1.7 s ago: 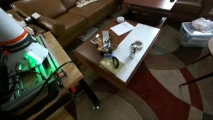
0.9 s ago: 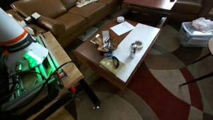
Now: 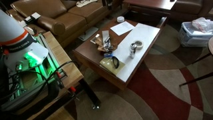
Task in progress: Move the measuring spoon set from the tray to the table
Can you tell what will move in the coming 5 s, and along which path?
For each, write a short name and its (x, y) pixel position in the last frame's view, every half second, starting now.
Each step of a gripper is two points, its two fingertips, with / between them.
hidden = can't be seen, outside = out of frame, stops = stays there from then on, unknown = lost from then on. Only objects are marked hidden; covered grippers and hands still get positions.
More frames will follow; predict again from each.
gripper: (111, 10)/(105, 6) (114, 18)/(110, 14) (114, 31)/(110, 26) (109, 49)/(106, 43) (109, 51)/(106, 44) (105, 52)/(101, 45) (104, 51)/(100, 45) (107, 47)/(103, 42) (113, 44)/(110, 39) (113, 50)/(111, 45) (113, 51)/(111, 47)

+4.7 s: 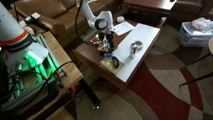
metal measuring spoon set: (108, 47) (108, 47) (108, 47) (109, 45) (109, 42) (109, 38) (111, 31) (116, 26) (119, 28) (121, 32) (123, 35)
gripper: (113, 50)/(111, 47) (114, 51)/(112, 49) (114, 51)/(113, 50) (114, 46)/(114, 46) (113, 40)/(113, 39) (113, 39)/(113, 39) (114, 29)/(114, 29) (121, 26)/(121, 25) (122, 28)/(122, 28) (125, 36)/(125, 35) (127, 38)/(127, 38)

